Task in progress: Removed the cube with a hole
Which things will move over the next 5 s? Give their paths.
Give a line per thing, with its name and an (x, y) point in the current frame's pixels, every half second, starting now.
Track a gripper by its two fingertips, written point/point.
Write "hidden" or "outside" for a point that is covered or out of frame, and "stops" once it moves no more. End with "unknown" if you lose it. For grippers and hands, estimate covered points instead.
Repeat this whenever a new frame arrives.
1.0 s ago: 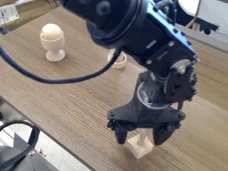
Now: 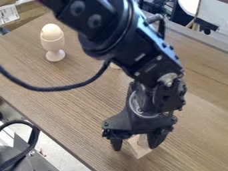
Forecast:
wooden cube with a hole: (140, 146) (140, 146) (140, 146) (142, 146) (144, 145) (141, 145) (141, 141) (143, 136) (144, 134) (145, 126) (146, 118)
black robot gripper: (117, 150)/(152, 148) (118, 150)/(153, 146) (121, 149)/(155, 145) (126, 147)/(159, 143) (130, 145)/(158, 142) (128, 145)/(152, 141) (128, 140)/(152, 136) (129, 136)/(153, 131) (130, 133)/(155, 129) (131, 125)/(156, 120) (131, 118)/(157, 112)

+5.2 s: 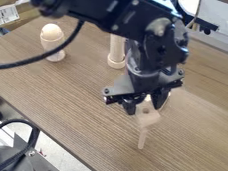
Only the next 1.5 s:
wooden cube with a hole: (147, 115) (126, 102) (118, 108) (114, 118)
black robot gripper: (131, 115)/(157, 109) (112, 102)/(136, 96) (105, 109)/(128, 104) (102, 118)/(124, 114)

